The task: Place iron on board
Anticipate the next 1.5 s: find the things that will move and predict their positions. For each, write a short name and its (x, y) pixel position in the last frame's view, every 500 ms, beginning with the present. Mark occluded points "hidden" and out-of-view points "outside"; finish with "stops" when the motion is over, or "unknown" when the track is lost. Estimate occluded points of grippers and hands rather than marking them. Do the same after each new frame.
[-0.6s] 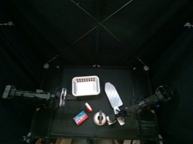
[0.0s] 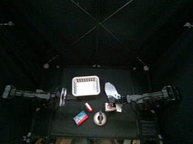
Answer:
white and red toy iron: (111, 107) (110, 92) (110, 90) (110, 89)
robot's right gripper: (112, 106) (112, 91) (112, 88) (112, 89)

